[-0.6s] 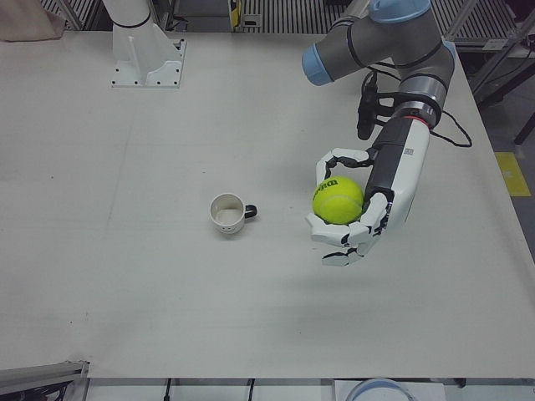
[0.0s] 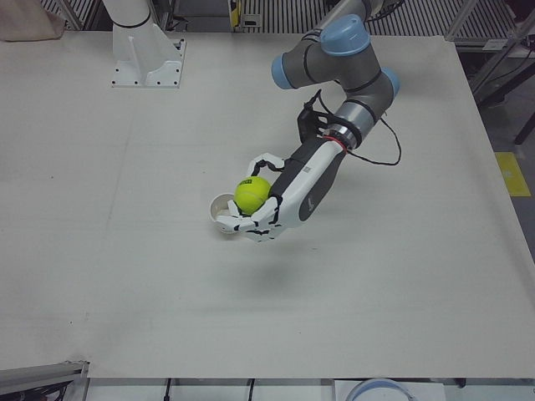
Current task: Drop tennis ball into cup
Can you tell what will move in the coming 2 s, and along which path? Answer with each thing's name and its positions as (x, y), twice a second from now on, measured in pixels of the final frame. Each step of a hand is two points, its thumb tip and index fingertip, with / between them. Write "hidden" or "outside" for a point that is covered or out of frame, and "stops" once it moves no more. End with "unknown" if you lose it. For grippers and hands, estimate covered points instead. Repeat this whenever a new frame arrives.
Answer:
yellow tennis ball: (253, 195) (240, 195) (226, 194) (223, 200) (226, 209)
five-fingered robot hand: (249, 180)/(217, 219) (232, 179)/(203, 222) (214, 177)/(189, 225) (218, 180)/(195, 226) (233, 186)/(212, 227)

